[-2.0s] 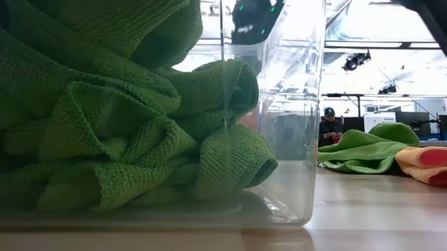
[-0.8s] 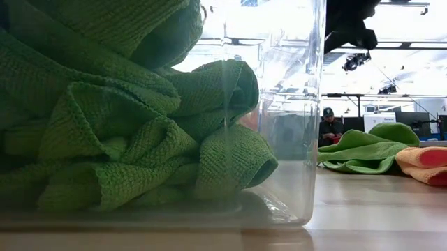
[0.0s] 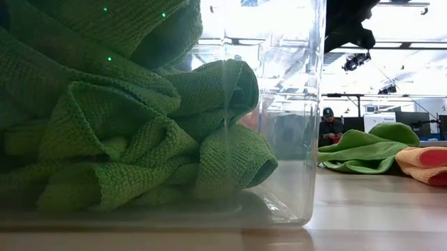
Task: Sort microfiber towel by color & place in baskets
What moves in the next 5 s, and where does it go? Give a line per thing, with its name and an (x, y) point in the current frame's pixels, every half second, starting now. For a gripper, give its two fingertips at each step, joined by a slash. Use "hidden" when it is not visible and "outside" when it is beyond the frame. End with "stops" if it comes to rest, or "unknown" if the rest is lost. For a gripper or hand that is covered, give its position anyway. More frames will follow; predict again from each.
green towel with white tag: hidden hidden hidden hidden hidden hidden hidden hidden (189, 14) (191, 20) (194, 26)
robot's left gripper: (133, 142)/(129, 139) (136, 121)/(136, 121) (148, 70)/(148, 70) (141, 107)/(136, 104) (132, 152)/(127, 152) (134, 126)/(134, 126) (139, 23)/(139, 23) outside outside outside outside
robot's right gripper: (311, 48)/(317, 56) (309, 45)/(315, 54) (308, 45)/(315, 54) (308, 47)/(314, 54) (307, 47)/(314, 54) (310, 47)/(315, 55) (313, 48)/(316, 55) (313, 48)/(316, 55) (313, 48)/(316, 55) (317, 51)/(319, 57) (327, 59)/(329, 64)

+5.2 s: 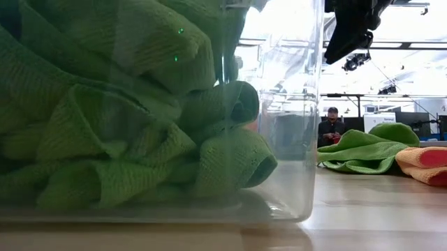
green microfiber towel: (367, 149) (367, 149) (367, 149) (367, 149) (367, 149) (367, 149) (362, 143) (357, 138) (334, 83) hidden hidden
robot's left gripper: (131, 17)/(131, 17) outside outside outside outside (144, 35)/(143, 30) (147, 33)/(146, 28) (164, 23)/(164, 17) (186, 22)/(186, 15) (184, 20)/(185, 13) (170, 23)/(170, 16)
robot's right gripper: (327, 59)/(329, 64) (327, 59)/(329, 64) (327, 59)/(329, 64) (342, 68)/(346, 73) (373, 81)/(383, 83) (378, 117)/(392, 119) (384, 162)/(406, 167) (358, 132)/(360, 133) (320, 23)/(320, 23) outside outside

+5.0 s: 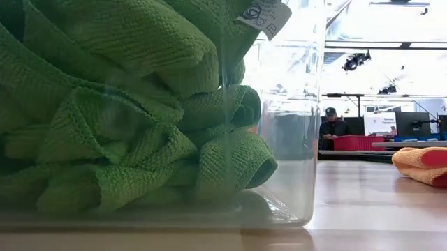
green towel with white tag: (203, 32) (205, 34) (214, 44) (218, 50) stops
orange microfiber towel: (425, 165) (425, 165) (425, 165) (425, 165) (425, 165) (425, 165) (425, 165) (421, 162) (411, 157) (400, 151) hidden
robot's left gripper: (170, 23)/(170, 16) (153, 4)/outside (147, 5)/outside (144, 7)/(141, 0) (144, 7)/(141, 0) (144, 8)/(141, 0) (144, 7)/(141, 0) (144, 7)/(141, 0) (144, 7)/outside (146, 10)/(145, 3) (150, 22)/(150, 17)
robot's right gripper: outside outside outside (189, 9)/(189, 9) outside/(182, 2) outside outside outside outside outside (360, 70)/(360, 70)

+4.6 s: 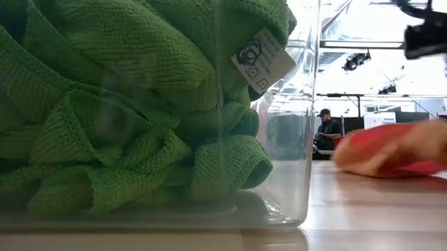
robot's left gripper: (146, 13)/(146, 6) (152, 25)/(152, 20) (165, 26)/(165, 23) (142, 35)/(141, 31) (122, 53)/(121, 50) (113, 64)/(112, 61) (114, 63)/(113, 60) (119, 52)/(117, 50) stops
robot's right gripper: outside (351, 56)/(351, 56) (291, 9)/(291, 9) (240, 54)/(240, 54) (233, 98)/(233, 98) (232, 103)/(232, 103) (233, 103)/(233, 103) (235, 104)/(235, 104) (234, 101)/(236, 103) (252, 75)/(255, 79) (268, 65)/(268, 66)

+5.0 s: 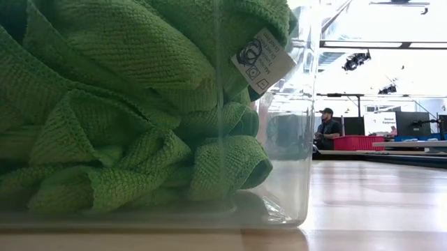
robot's right gripper: (268, 65)/(268, 66) (276, 26)/(276, 26) (302, 60)/(302, 60) (333, 69)/(333, 69) (352, 57)/(352, 57) (357, 50)/(357, 50) (357, 59)/(357, 59) (359, 65)/(359, 65) stops

